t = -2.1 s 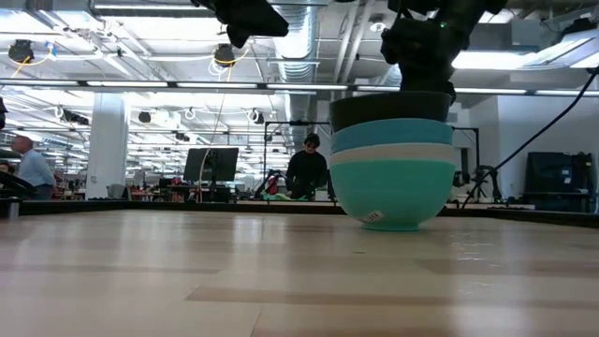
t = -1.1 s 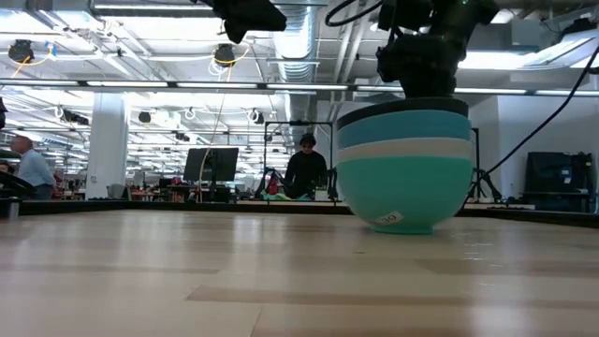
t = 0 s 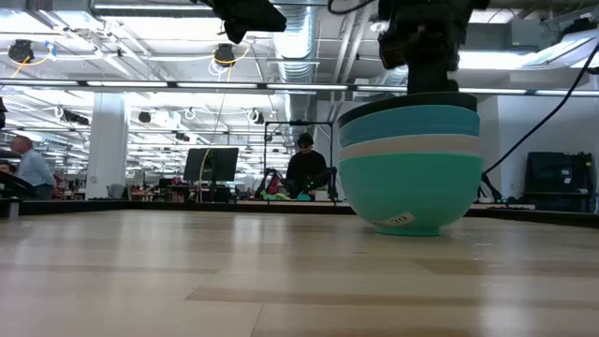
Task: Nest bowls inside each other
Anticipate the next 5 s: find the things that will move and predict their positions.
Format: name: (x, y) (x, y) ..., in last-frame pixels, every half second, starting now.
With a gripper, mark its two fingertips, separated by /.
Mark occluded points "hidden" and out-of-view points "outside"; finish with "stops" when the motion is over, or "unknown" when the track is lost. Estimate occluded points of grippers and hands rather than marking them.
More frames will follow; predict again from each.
robot's left gripper: (284, 28)/(284, 24) (273, 16)/(272, 10) outside outside outside outside outside outside outside stops
robot's right gripper: (407, 112)/(413, 126) (489, 72)/(483, 91) outside/(597, 43) outside outside outside outside outside outside outside outside

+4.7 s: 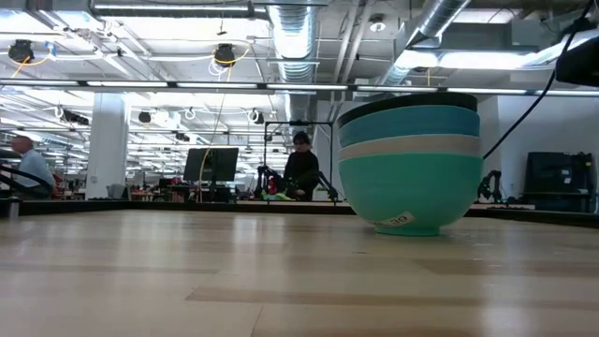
black bowl: hidden hidden hidden hidden (590, 140) (509, 40) (424, 41) (415, 83) (411, 111) (405, 118) (404, 118)
robot's right gripper: outside outside outside outside outside (486, 31)/(486, 31) (408, 44)/(408, 45) (403, 73)/(403, 73) (402, 113)/(403, 113) (400, 126)/(401, 128) (403, 68)/(404, 74)

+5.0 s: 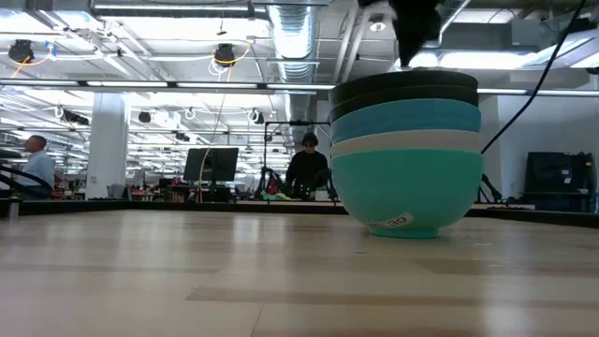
robot's right gripper: (403, 68)/(404, 74) outside outside outside outside outside outside outside outside stops

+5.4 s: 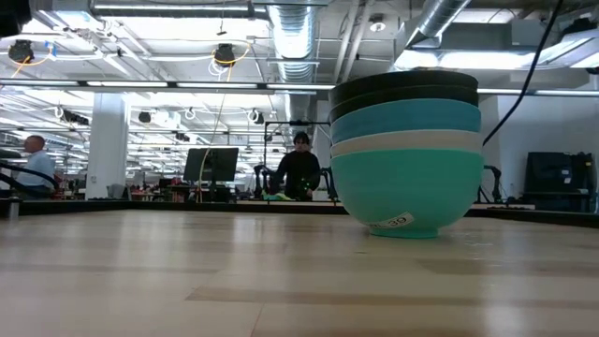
teal green bowl: hidden hidden hidden hidden hidden hidden hidden hidden (192, 0) (311, 0) (358, 16)
robot's left gripper: outside outside outside outside outside outside outside outside outside outside (353, 32)/(353, 32)

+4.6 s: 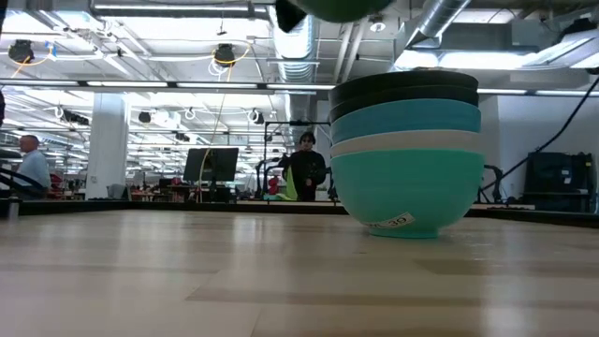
turquoise bowl with label: (407, 194) (407, 194) (407, 194) (407, 194) (404, 194) (388, 193) stops
white bowl: (408, 176) (408, 176) (408, 176) (408, 176) (405, 176) (389, 175) stops
blue bowl: (406, 146) (406, 146) (406, 146) (406, 146) (403, 146) (387, 145) stops
black bowl: (405, 133) (405, 133) (405, 133) (405, 133) (402, 132) (386, 129) stops
black bowl: (404, 118) (404, 118) (404, 118) (404, 118) (402, 117) (383, 109) stops
teal green bowl: (341, 0) (363, 20) (376, 23) (400, 41) (392, 69) (375, 79) (380, 95) (379, 88) stops
robot's left gripper: outside (354, 40)/(354, 40) (355, 56)/(355, 56) (374, 71)/(374, 71) (364, 91)/(364, 91) (348, 103)/(348, 103) (352, 96)/(354, 93) (377, 85)/(381, 77) (398, 9)/outside outside outside
robot's right gripper: outside outside (490, 16)/(483, 30) (490, 17)/(482, 30) (497, 14)/(488, 27) (496, 15)/(487, 28) (494, 16)/(486, 29) (494, 15)/(486, 28) (493, 15)/(486, 30) outside/(484, 11) outside

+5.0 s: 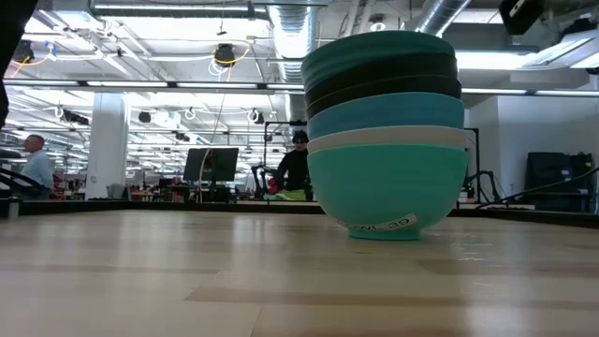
robot's left gripper: outside outside outside outside (163, 6)/outside (152, 40)/(152, 34) (150, 71)/(151, 66) (154, 83)/(154, 79) (143, 98)/(139, 93) (141, 94)/(135, 89) (146, 82)/(140, 76)
robot's right gripper: outside outside outside outside outside outside outside outside outside outside (506, 16)/(496, 29)

